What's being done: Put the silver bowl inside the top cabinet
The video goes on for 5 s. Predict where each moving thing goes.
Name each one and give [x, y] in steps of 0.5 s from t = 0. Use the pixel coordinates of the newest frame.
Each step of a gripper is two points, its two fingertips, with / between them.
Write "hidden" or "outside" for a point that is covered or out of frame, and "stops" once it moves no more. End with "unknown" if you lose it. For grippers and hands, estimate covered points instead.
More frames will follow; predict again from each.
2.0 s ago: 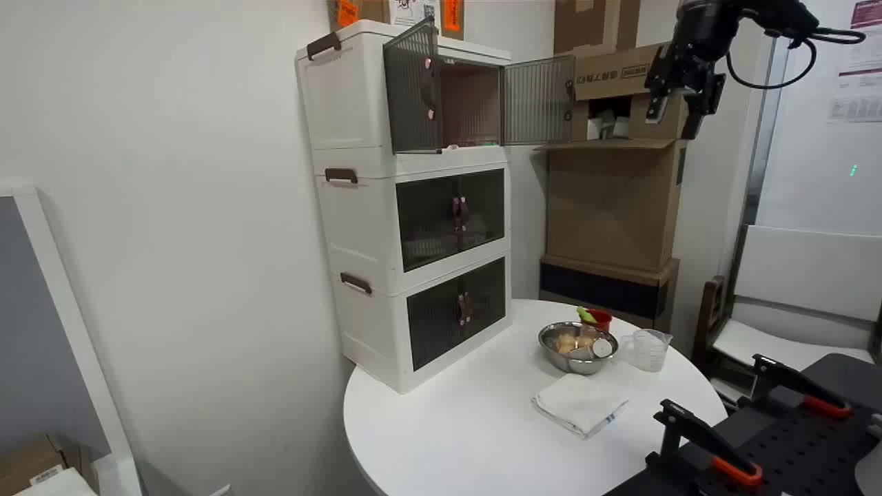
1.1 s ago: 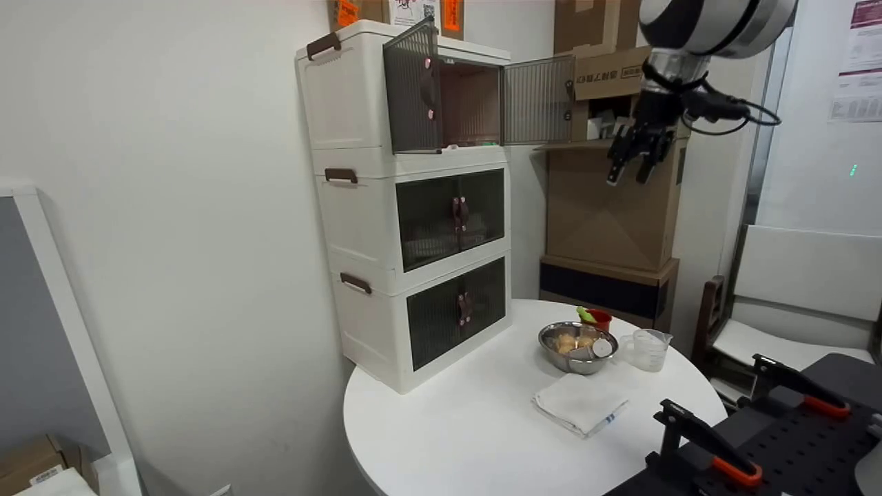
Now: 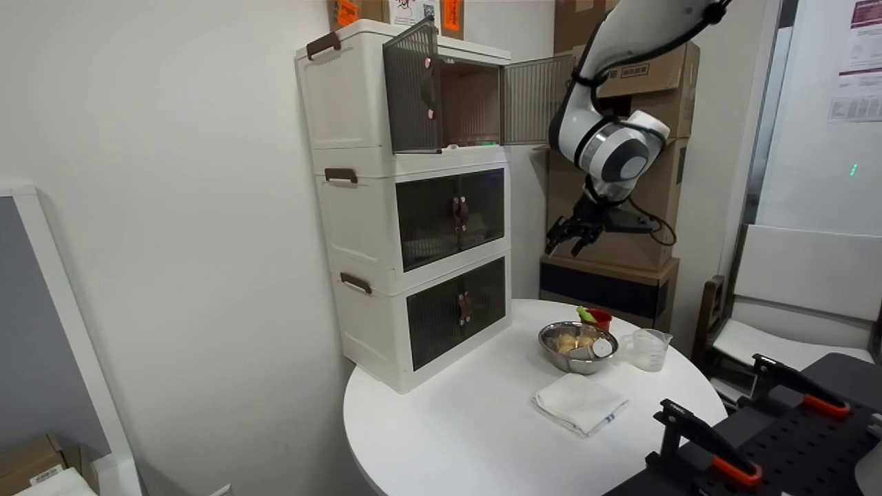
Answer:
silver bowl: [577, 347] [577, 347] [577, 347] [577, 347] [577, 347] [577, 347] [576, 347] [571, 343] [560, 329] [549, 294] [540, 245]
gripper: [572, 254]/[548, 255] [568, 303]/[545, 306] [558, 315]/[535, 320] [555, 332]/[533, 337] [551, 337]/[530, 344] [554, 346]/[537, 357] [555, 356]/[545, 363] [553, 351]/[549, 354] [543, 327]/[543, 327] [532, 301]/[531, 301] [508, 245]/[507, 245]

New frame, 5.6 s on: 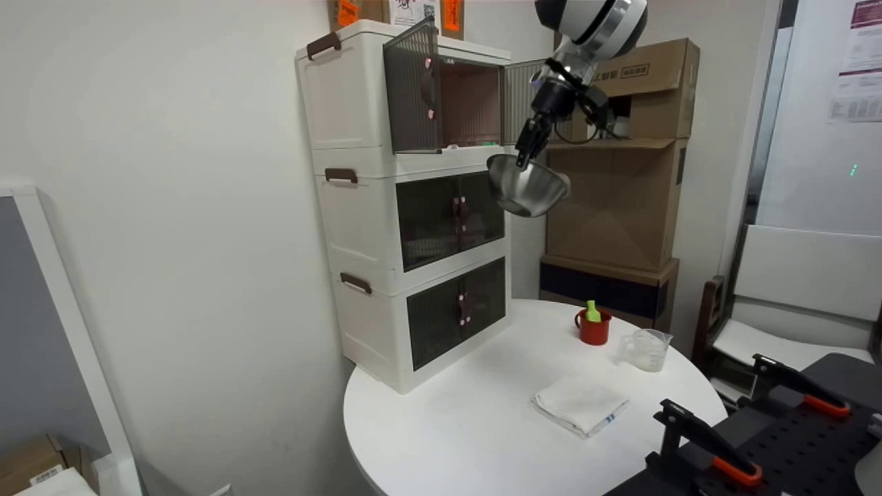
silver bowl: [528, 187] [521, 139] [495, 112] [464, 108] [427, 113] [418, 118] stops
gripper: [519, 174]/[518, 174] [521, 129]/[521, 129] [506, 107]/[507, 107] [481, 106]/[482, 106] [441, 121]/[442, 121] [430, 126]/[431, 127] [425, 123]/[436, 128] [419, 113]/[437, 123] [421, 99]/[427, 111] [447, 99]/[446, 99] [502, 79]/[498, 62]

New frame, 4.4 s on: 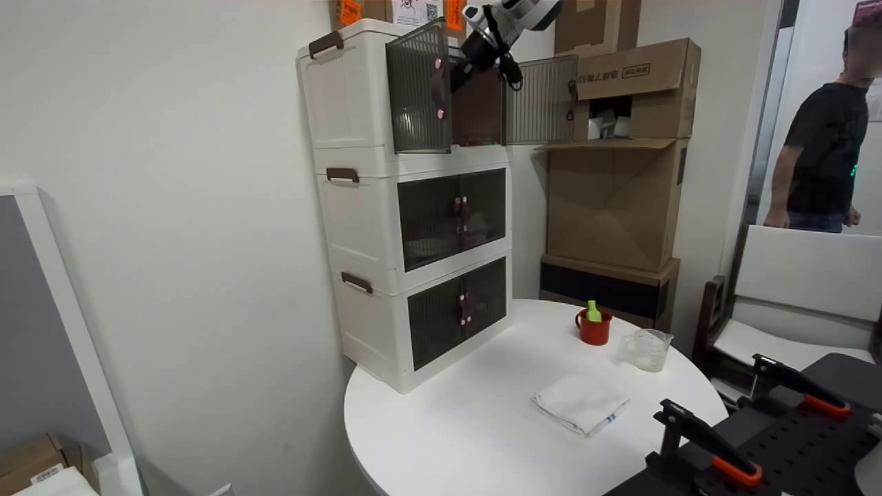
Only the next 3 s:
gripper: [440, 102]/[440, 106] [490, 77]/[486, 63] [563, 117]/[555, 100] [597, 176]/[577, 170] [598, 187]/[574, 183] stops

